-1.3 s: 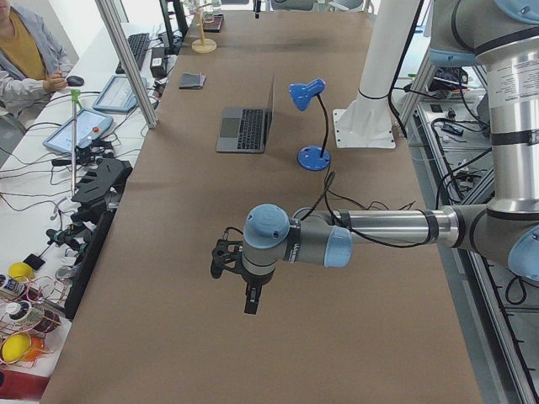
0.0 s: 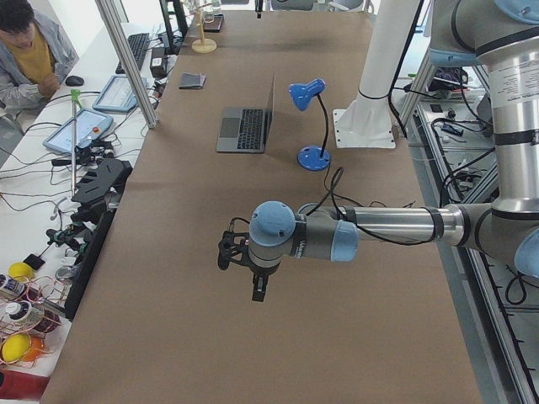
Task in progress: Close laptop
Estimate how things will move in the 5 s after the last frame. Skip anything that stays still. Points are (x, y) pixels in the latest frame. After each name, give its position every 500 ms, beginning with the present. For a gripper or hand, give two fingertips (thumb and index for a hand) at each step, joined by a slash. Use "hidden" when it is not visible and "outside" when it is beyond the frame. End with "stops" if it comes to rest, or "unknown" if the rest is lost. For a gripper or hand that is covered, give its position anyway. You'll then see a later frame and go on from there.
reacher stick with green handle: (74, 145) (68, 144) (62, 143) (55, 141) (37, 125) (47, 114) (63, 104) (74, 98) stops
hand on the left: (52, 85)/(56, 90) (50, 83)/(54, 89) (48, 81)/(52, 87) (46, 79)/(51, 86) (38, 80)/(42, 86) (32, 81)/(36, 88) (27, 83)/(31, 91) (23, 89)/(28, 97) (26, 102)/(33, 112) (30, 105)/(36, 114) (34, 108)/(38, 116)
robot's left gripper: (257, 292)/(262, 260) (258, 239)/(260, 212) (271, 175)/(270, 165) (281, 140)/(280, 133) (283, 125)/(283, 122) (280, 120)/(280, 119) (282, 118)/(282, 118) (280, 116)/(280, 116) (275, 116)/(275, 116) (262, 115)/(262, 115) (241, 117)/(241, 117)
robot's right gripper: (261, 18)/(259, 12) (261, 17)/(259, 14) (270, 32)/(270, 31) (279, 55)/(279, 54) (288, 65)/(287, 64) (289, 72)/(289, 71) (289, 73)/(289, 73) (284, 75)/(284, 75) (275, 75)/(275, 75) (262, 76)/(262, 76) (248, 81)/(248, 81)

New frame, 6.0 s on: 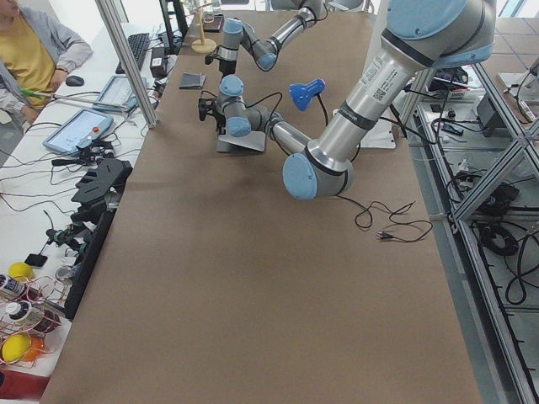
hand on the right: (51, 81)/(52, 90) (51, 81)/(52, 90) (51, 81)/(52, 90) (51, 81)/(52, 90) (51, 81)/(52, 90) (51, 81)/(52, 90) (51, 81)/(52, 90) (51, 81)/(52, 90) (74, 59)/(78, 63) (102, 31)/(109, 28) (83, 50)/(88, 51)
robot's left gripper: (218, 131)/(218, 131) (216, 140)/(216, 139) (215, 139)/(215, 138) (208, 167)/(209, 155) (195, 229)/(205, 205) (208, 284)/(219, 256) (220, 310)/(228, 280) (224, 315)/(229, 284) (223, 309)/(228, 278) (225, 306)/(231, 276) (230, 305)/(234, 274)
robot's right gripper: (223, 99)/(223, 99) (221, 104)/(221, 104) (219, 102)/(219, 102) (215, 70)/(215, 68) (221, 32)/(222, 28) (234, 15)/(233, 9) (243, 13)/(243, 7) (248, 13)/(248, 7) (248, 11)/(248, 5) (249, 11)/(249, 5) (253, 10)/(253, 4)

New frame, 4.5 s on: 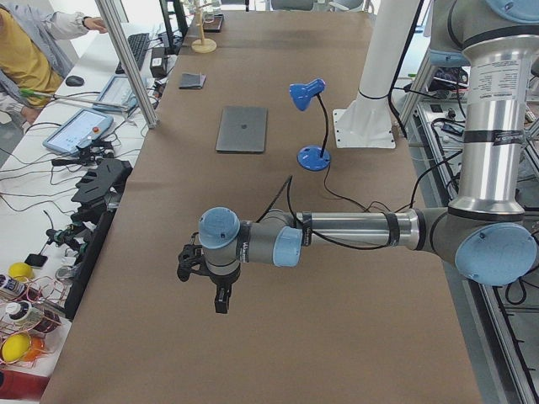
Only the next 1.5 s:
hand on the right: (103, 30)/(110, 27) (84, 49)/(89, 50) (66, 68)/(68, 73) (51, 83)/(51, 92)

